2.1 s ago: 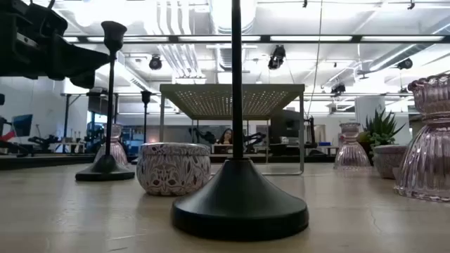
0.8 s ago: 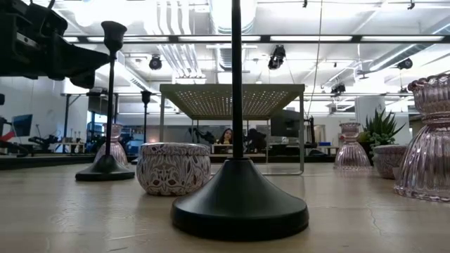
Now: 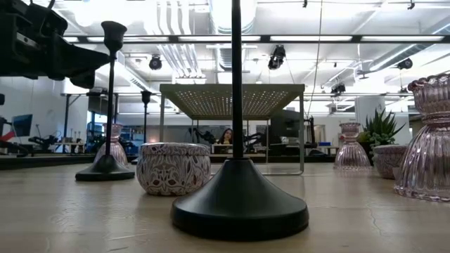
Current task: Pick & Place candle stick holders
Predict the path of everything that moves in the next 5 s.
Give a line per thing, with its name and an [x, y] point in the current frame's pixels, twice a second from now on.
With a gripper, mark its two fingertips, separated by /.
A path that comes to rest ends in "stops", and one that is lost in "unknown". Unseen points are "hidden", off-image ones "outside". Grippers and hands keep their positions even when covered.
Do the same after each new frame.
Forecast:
robot's right gripper: outside outside outside [375, 37]/[375, 37] outside outside [441, 155]/[448, 152] [420, 167]/[431, 162] [392, 180]/[405, 175] [374, 179]/[390, 176] [370, 181]/[385, 179]

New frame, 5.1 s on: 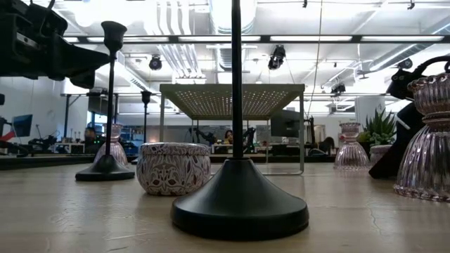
pink patterned candle tin: [389, 162] [390, 141] [376, 101] [335, 54] [295, 49] [264, 63] hidden hidden hidden hidden hidden
robot's right gripper: [371, 181]/[385, 179] [377, 173]/[390, 173] [354, 109]/[363, 113] [316, 58]/[327, 63] [269, 55]/[280, 59] [239, 73]/[248, 75] [238, 92]/[248, 94] [242, 104]/[253, 106] [237, 110]/[248, 113] [237, 110]/[249, 112] [234, 104]/[247, 109]

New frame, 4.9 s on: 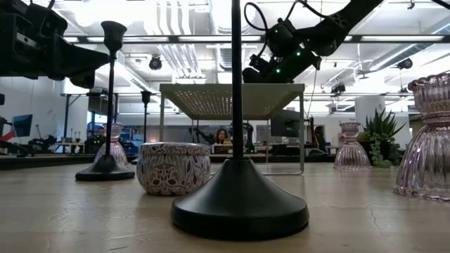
robot's right gripper: [234, 104]/[247, 109] [234, 99]/[247, 104] [238, 67]/[250, 73] [267, 8]/[275, 22] outside/[315, 15] outside/[362, 11] outside/[401, 18] [431, 16]/[410, 40] [417, 16]/[403, 35] stops

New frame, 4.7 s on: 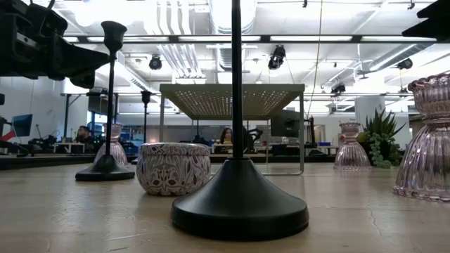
robot's left gripper: [110, 67]/[108, 66] [110, 67]/[108, 65] [93, 14]/[92, 12] outside outside outside [203, 40]/[174, 33] [212, 65]/[174, 63] [230, 90]/[186, 91] [209, 108]/[155, 104] [208, 123]/[148, 115]

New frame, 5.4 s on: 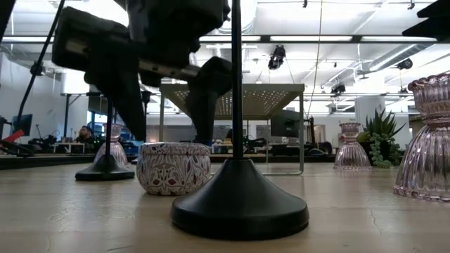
floral patterned candle tin: [174, 169] [182, 169] [190, 169] [194, 169] [194, 167] [199, 145] [214, 115] [231, 79] [241, 41] [237, 53] [236, 68]
robot's left gripper: [210, 141]/[150, 139] [213, 178]/[152, 184] [227, 176]/[168, 182] [229, 175]/[173, 182] [229, 174]/[174, 181] [232, 154]/[180, 156] [241, 126]/[198, 123] [252, 92]/[219, 83] [253, 56]/[229, 41] [244, 64]/[234, 57] [235, 78]/[237, 72]

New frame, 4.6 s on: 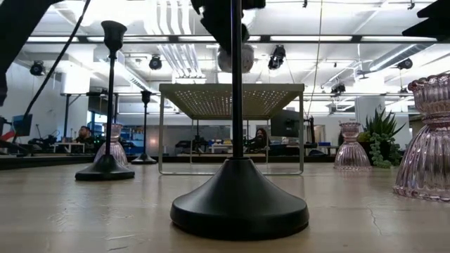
floral patterned candle tin: [236, 58] [236, 71] hidden hidden hidden hidden hidden hidden hidden hidden hidden
robot's left gripper: [241, 68]/[234, 61] [236, 79]/[240, 73] [231, 89]/[239, 85] [230, 97]/[238, 95] [227, 106]/[235, 105] [230, 106]/[240, 104] [228, 107]/[238, 105] [223, 109]/[236, 106] [225, 103]/[240, 99] [220, 65]/[232, 55] outside

